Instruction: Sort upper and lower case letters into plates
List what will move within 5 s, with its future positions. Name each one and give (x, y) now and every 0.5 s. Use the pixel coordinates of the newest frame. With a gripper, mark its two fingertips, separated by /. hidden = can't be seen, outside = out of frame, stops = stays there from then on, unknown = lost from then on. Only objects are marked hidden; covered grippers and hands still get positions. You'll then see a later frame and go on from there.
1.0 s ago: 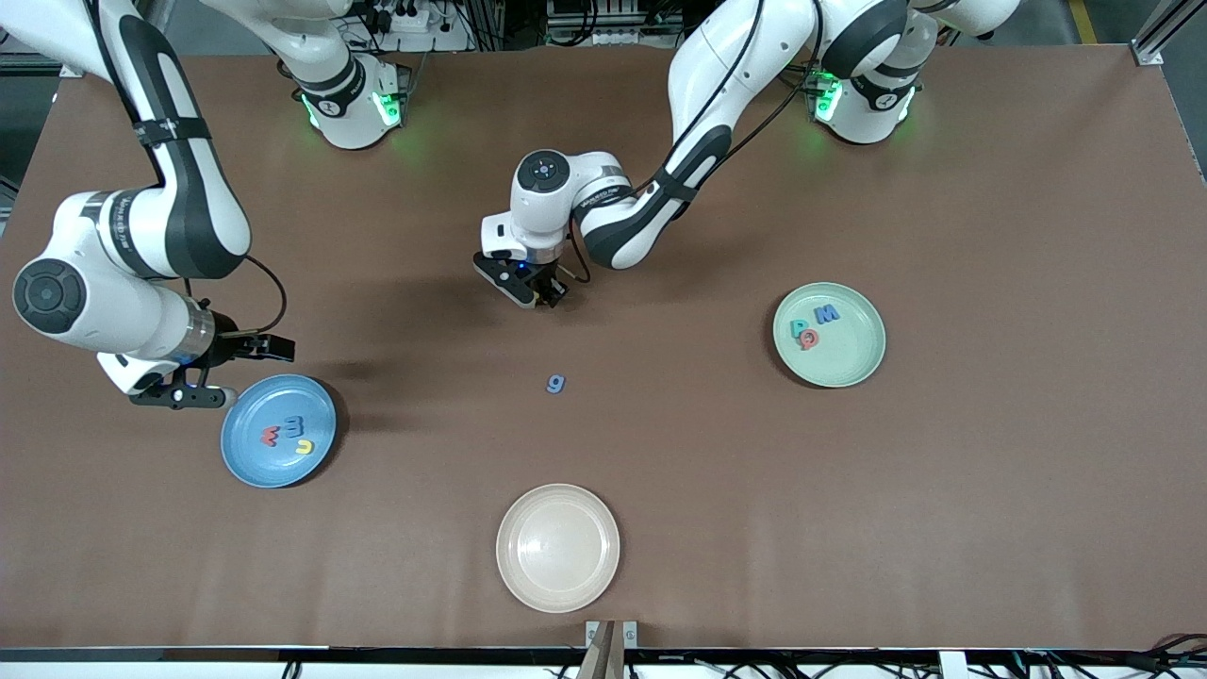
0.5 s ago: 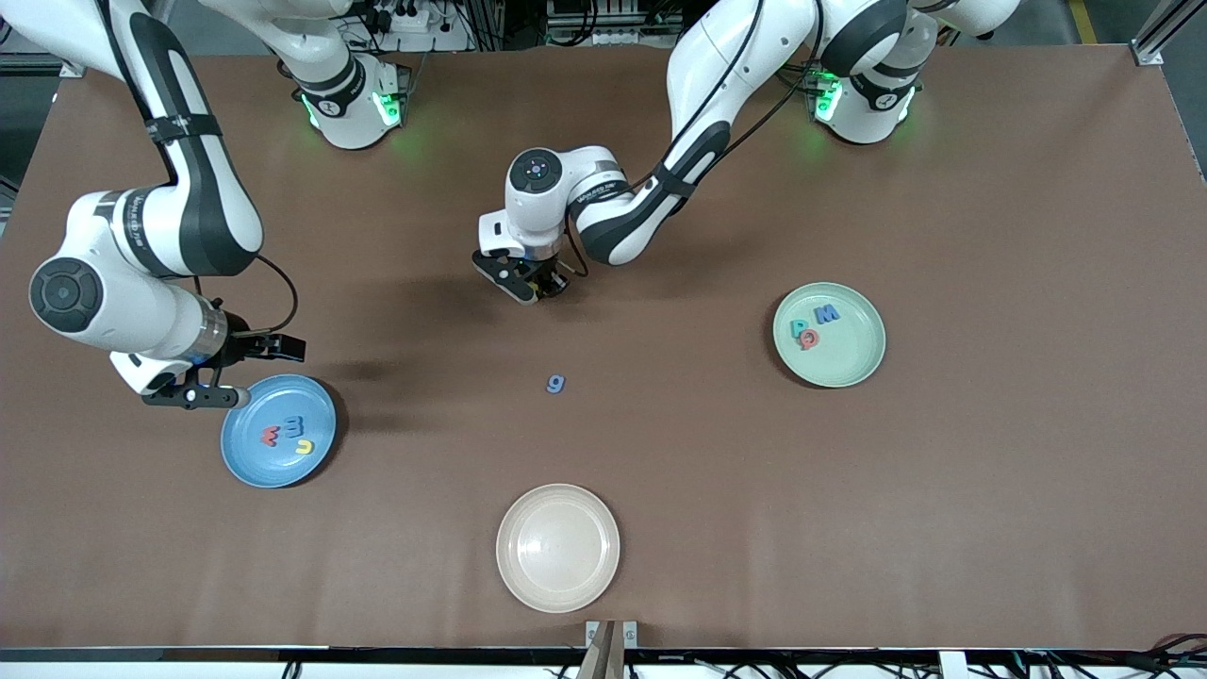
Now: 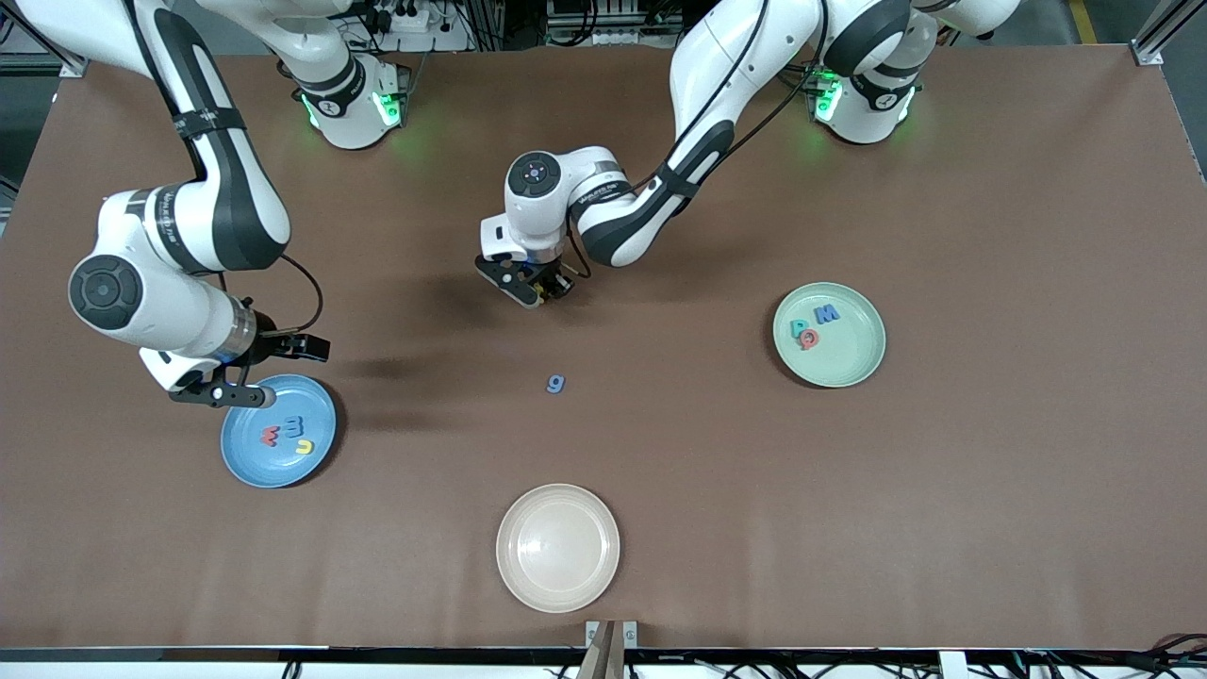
small blue letter g: (554, 383) (554, 383) (554, 383) (554, 383) (554, 383) (554, 383) (554, 383) (554, 383) hidden hidden (283, 445)
yellow letter H: (537, 289) (564, 307) hidden hidden (815, 338) stops
robot's left gripper: (532, 284)/(546, 294) (562, 295)/(577, 305) (659, 299)/(672, 313) (765, 307)/(776, 323) (809, 309)/(823, 333) (803, 305)/(832, 346) (811, 326)/(860, 352) (845, 343)/(904, 356) (942, 310)/(1015, 316) (968, 293)/(1040, 297) (983, 291)/(1054, 293)
robot's right gripper: (268, 352)/(322, 355) (277, 350)/(330, 355) (336, 349)/(386, 358) (453, 348)/(499, 363) (527, 356)/(569, 374) (534, 367)/(578, 383) (534, 366)/(577, 384) (549, 378)/(562, 383) (468, 403)/(481, 408) (287, 430)/(302, 432) (244, 426)/(288, 430)

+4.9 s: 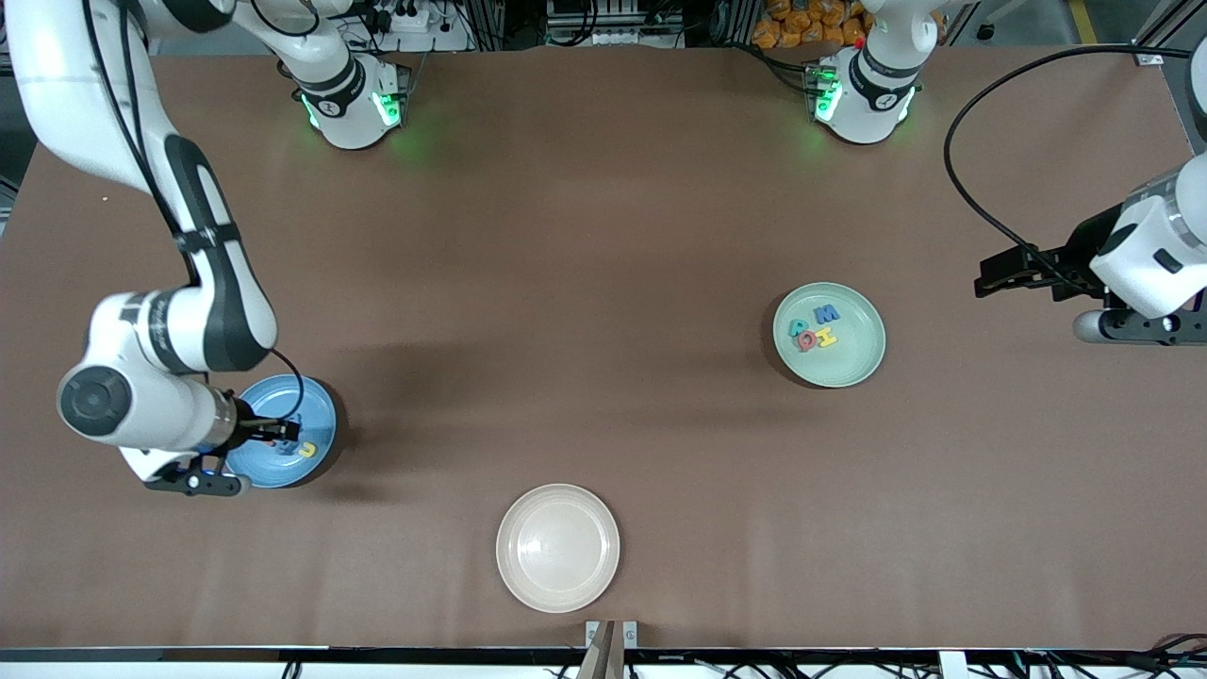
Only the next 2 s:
robot's left gripper: (979, 292)/(1050, 294) (993, 276)/(1066, 278) (994, 258)/(1067, 258) stops
robot's right gripper: (254, 430)/(291, 433) (211, 352)/(276, 352) (144, 287)/(221, 281) (78, 252)/(162, 244) (81, 253)/(165, 245)

